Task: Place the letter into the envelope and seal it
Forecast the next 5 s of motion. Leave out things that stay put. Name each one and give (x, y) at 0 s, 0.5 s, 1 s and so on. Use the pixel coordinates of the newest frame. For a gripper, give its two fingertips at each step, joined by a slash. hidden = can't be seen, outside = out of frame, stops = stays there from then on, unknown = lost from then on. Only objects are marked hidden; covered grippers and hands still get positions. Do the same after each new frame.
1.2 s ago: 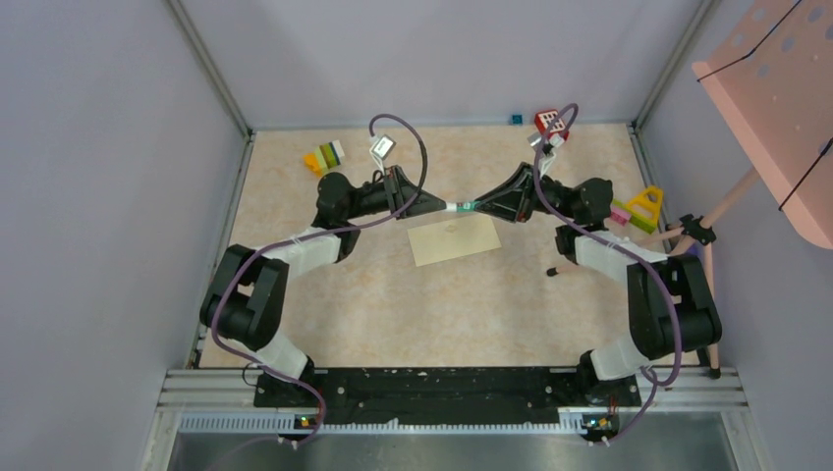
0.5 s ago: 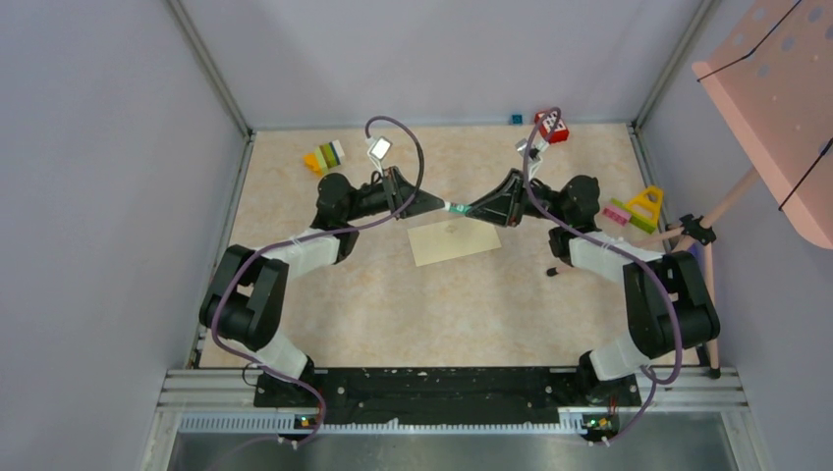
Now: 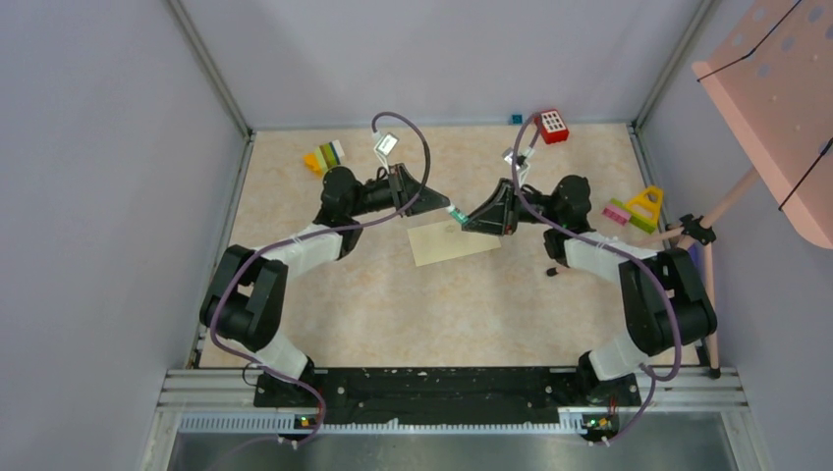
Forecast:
green and white glue stick: (459, 217) (457, 228) (467, 205) (497, 190) (510, 222) (510, 223) (509, 224) (508, 229) stops
robot's left gripper: (450, 202)/(451, 202) (462, 207)/(463, 208) (440, 206)/(447, 207) (405, 212)/(426, 216) (403, 243)/(426, 246) (406, 241)/(430, 243) (412, 232)/(435, 234) (414, 227)/(437, 229) (413, 235)/(436, 236) stops
robot's right gripper: (460, 224)/(460, 222) (452, 237)/(451, 234) (461, 215)/(462, 213) (494, 204)/(498, 203) (511, 234)/(516, 233) (509, 235)/(514, 233) (509, 234)/(514, 233) (509, 237)/(514, 236) (509, 244)/(514, 243) stops

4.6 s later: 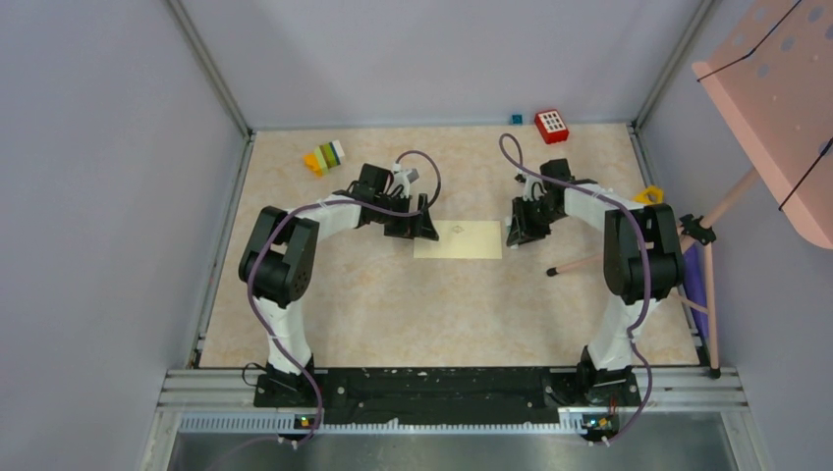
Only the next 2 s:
robot's left gripper: (415, 237)/(438, 238) (414, 238)/(437, 239) (411, 229)/(434, 232) (401, 211)/(425, 219) (347, 179)/(381, 194)
robot's right gripper: (509, 244)/(515, 244) (505, 244)/(515, 244) (501, 243)/(517, 243) (507, 237)/(528, 235) (523, 191)/(558, 180)

